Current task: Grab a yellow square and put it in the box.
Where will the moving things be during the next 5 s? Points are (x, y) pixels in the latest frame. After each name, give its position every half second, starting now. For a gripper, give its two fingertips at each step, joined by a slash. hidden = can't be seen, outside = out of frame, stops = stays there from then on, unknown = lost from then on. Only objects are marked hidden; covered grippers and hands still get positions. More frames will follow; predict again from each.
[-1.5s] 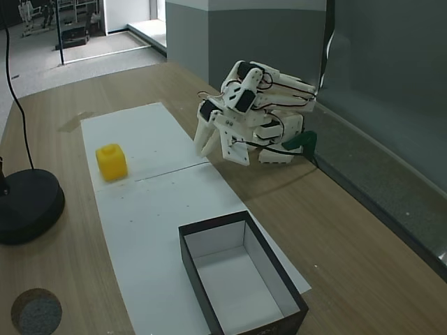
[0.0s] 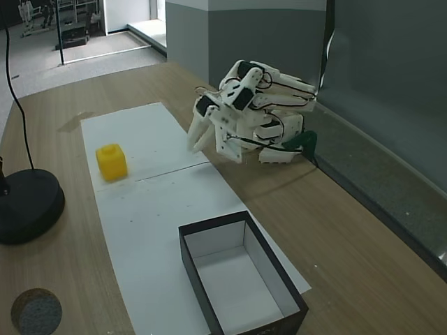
yellow block: (112, 163) (112, 163) (112, 163) (112, 163) (113, 162) (110, 144) (140, 130) (236, 162) (255, 198) (254, 228) (253, 234)
gripper: (194, 154)/(194, 154) (158, 92)/(141, 72) (128, 118)/(94, 116) (126, 150)/(96, 155) (128, 164)/(98, 171) (117, 161)/(101, 163) (185, 127)/(172, 125) (260, 164)/(263, 166) (257, 222)/(259, 230) (257, 238)/(258, 250) (258, 231)/(258, 243)

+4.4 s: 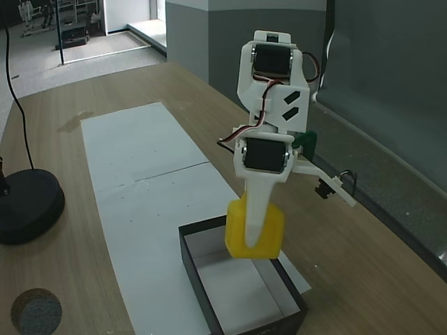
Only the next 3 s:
yellow block: (254, 227) (253, 233) (242, 255) (228, 283) stops
gripper: (257, 238)/(258, 248) (257, 235)/(257, 248) (259, 221)/(260, 241) (251, 170)/(251, 170) (211, 58)/(211, 58) (193, 81)/(193, 81) (177, 114)/(177, 114)

